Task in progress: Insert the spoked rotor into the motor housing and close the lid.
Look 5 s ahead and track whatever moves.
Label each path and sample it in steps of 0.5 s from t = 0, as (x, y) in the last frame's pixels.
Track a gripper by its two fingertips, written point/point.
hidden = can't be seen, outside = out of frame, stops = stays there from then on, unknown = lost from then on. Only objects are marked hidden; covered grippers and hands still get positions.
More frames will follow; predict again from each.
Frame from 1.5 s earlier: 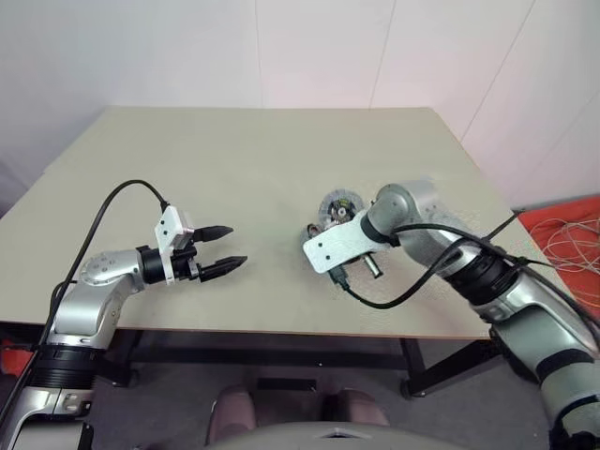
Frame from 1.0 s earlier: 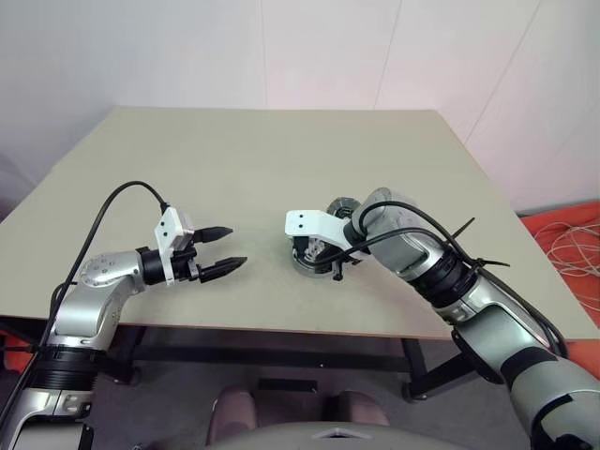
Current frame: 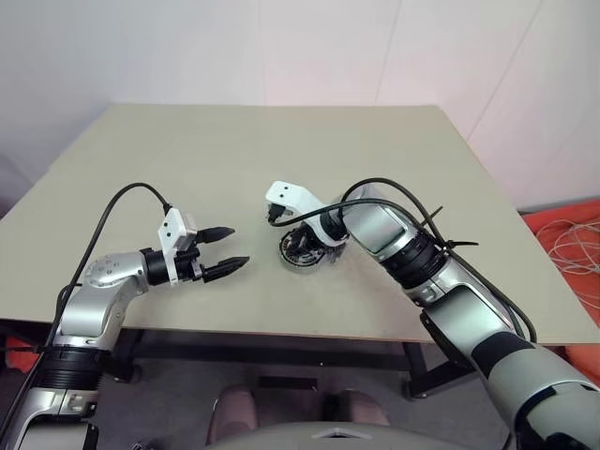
left gripper: (235, 231)/(249, 258) (231, 227)/(246, 254) (227, 224)/(242, 250) (225, 221)/(242, 246) (225, 220)/(243, 244) (224, 227)/(242, 249) (225, 235)/(241, 258) stops
right gripper: (289, 245)/(294, 253) (342, 235)/(339, 246) (396, 225)/(384, 238) (342, 225)/(340, 231) (308, 227)/(307, 231) (303, 234)/(302, 238) (306, 226)/(298, 241) (311, 220)/(294, 247) (308, 225)/(292, 253) stops

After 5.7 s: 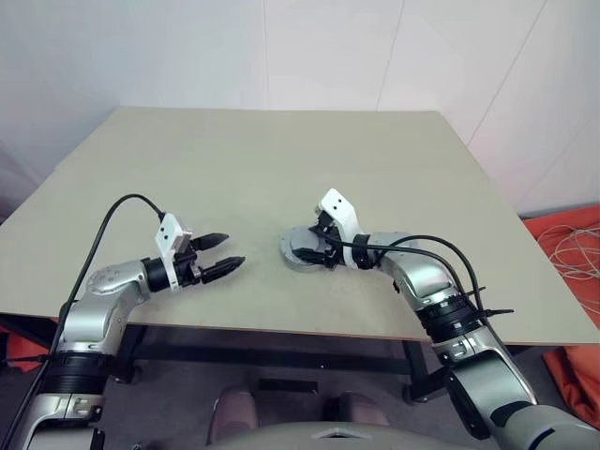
left gripper: (230, 235)/(246, 258) (230, 233)/(247, 255) (231, 231)/(247, 253) (241, 223)/(256, 241) (277, 205)/(278, 208) (295, 231)/(296, 233) (297, 232)/(298, 234) stops
right gripper: (308, 228)/(292, 251) (307, 228)/(291, 251) (309, 229)/(293, 252) (309, 229)/(293, 252) (308, 229)/(292, 252) (307, 230)/(292, 253) (308, 231)/(292, 254) (312, 228)/(295, 252) (317, 225)/(299, 249) (322, 221)/(303, 247) (337, 231)/(337, 239)

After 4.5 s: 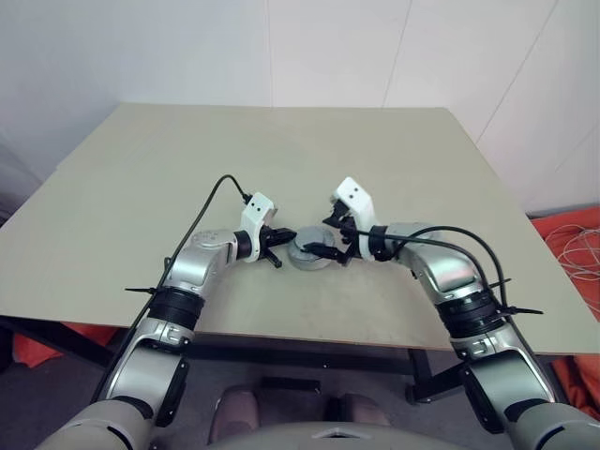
grey motor housing with hinged lid: (312, 248) (314, 252) (315, 253) (315, 252) (312, 249) (310, 248) (313, 233) (311, 222) (300, 220) (297, 219) (295, 219)
left gripper: (295, 233)/(296, 235) (300, 233)/(300, 236) (302, 235)/(302, 238) (303, 235)/(304, 238) (298, 233)/(299, 236) (289, 220)/(288, 224) (261, 204)/(264, 212) (246, 197)/(252, 215) (267, 205)/(276, 229) (277, 210)/(278, 233) (284, 213)/(280, 236)
right gripper: (322, 221)/(303, 247) (337, 231)/(337, 239) (332, 241)/(340, 258) (325, 243)/(336, 264) (327, 251)/(331, 261) (325, 249)/(330, 260) (330, 235)/(333, 246) (330, 225)/(333, 235) (320, 223)/(324, 234) (317, 222)/(321, 233) (315, 219)/(319, 233)

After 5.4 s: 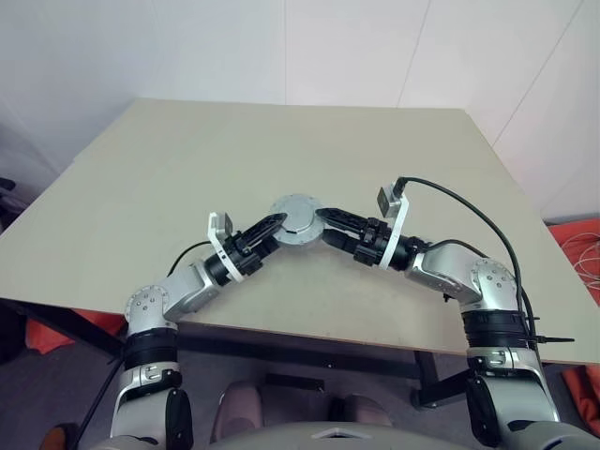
grey motor housing with hinged lid: (297, 221) (262, 203) (223, 193) (202, 197) (191, 207) (187, 213) (184, 215) (181, 217) stops
left gripper: (287, 215)/(283, 237) (255, 198)/(255, 217) (216, 186)/(219, 204) (194, 190)/(200, 206) (181, 196)/(190, 215) (176, 214)/(196, 216) (183, 216)/(211, 216) (194, 209)/(222, 230) (189, 209)/(219, 228) (185, 209)/(215, 226) (186, 208)/(217, 223)
right gripper: (315, 212)/(321, 234) (324, 230)/(334, 252) (324, 220)/(315, 250) (320, 219)/(305, 253) (319, 223)/(304, 258) (322, 225)/(307, 260) (334, 224)/(317, 254) (354, 220)/(333, 244) (349, 217)/(328, 241) (344, 214)/(323, 238) (345, 213)/(324, 235)

